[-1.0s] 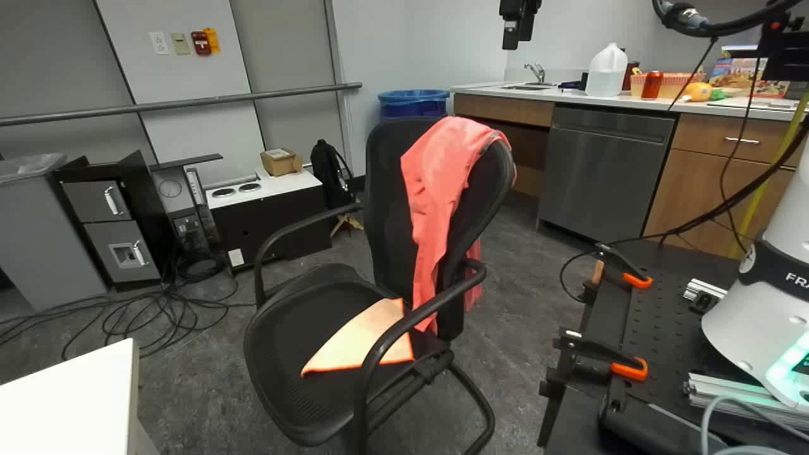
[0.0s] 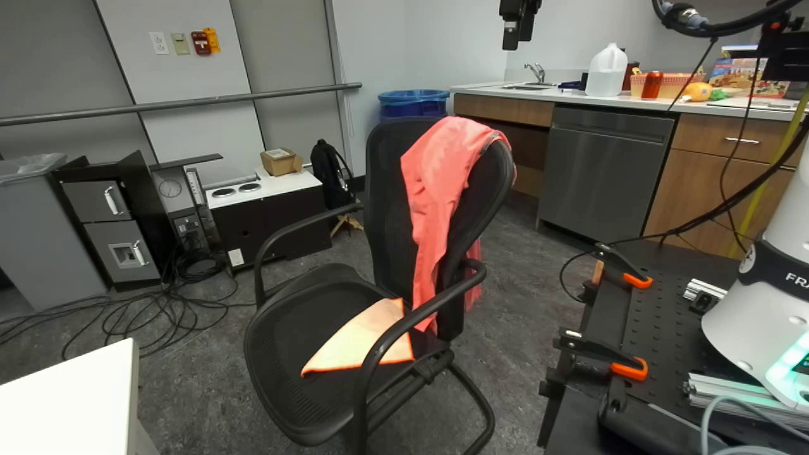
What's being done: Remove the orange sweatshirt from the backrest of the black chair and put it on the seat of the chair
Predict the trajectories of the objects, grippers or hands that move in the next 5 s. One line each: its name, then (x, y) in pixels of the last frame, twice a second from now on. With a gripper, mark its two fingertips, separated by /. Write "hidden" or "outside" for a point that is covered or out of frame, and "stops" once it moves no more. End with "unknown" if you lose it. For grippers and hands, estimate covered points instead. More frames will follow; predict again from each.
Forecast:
orange sweatshirt: (445, 202) (445, 202) (445, 202) (445, 202) (445, 202) (445, 202) (445, 202) (445, 201) (434, 195) (392, 178) (349, 160)
gripper: (524, 39)/(510, 49) (523, 40)/(510, 49) (464, 81)/(450, 94) (462, 89)/(450, 103) (469, 115)/(463, 135) (454, 132)/(451, 159) (456, 129)/(454, 158) (459, 140)/(458, 154) (454, 145)/(454, 146) (403, 111)/(402, 112) (324, 72)/(324, 73)

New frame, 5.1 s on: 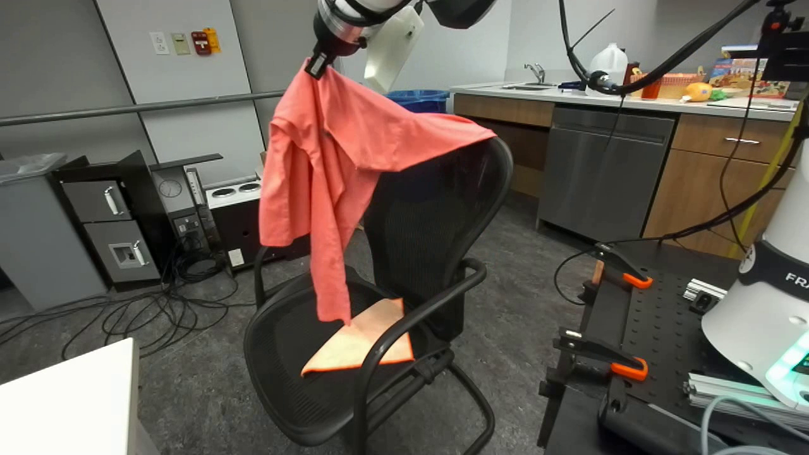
orange sweatshirt: (344, 158) (277, 131) (211, 105) (177, 124) (285, 172) (361, 213) (393, 267) (405, 298) (403, 312) stops
gripper: (315, 65)/(314, 67) (256, 3)/(254, 5) outside outside (279, 34)/(277, 35) (349, 107)/(347, 108) (396, 149)/(394, 150) (416, 161)/(393, 160) (419, 152)/(382, 146) (418, 139)/(381, 132) (419, 142)/(381, 135)

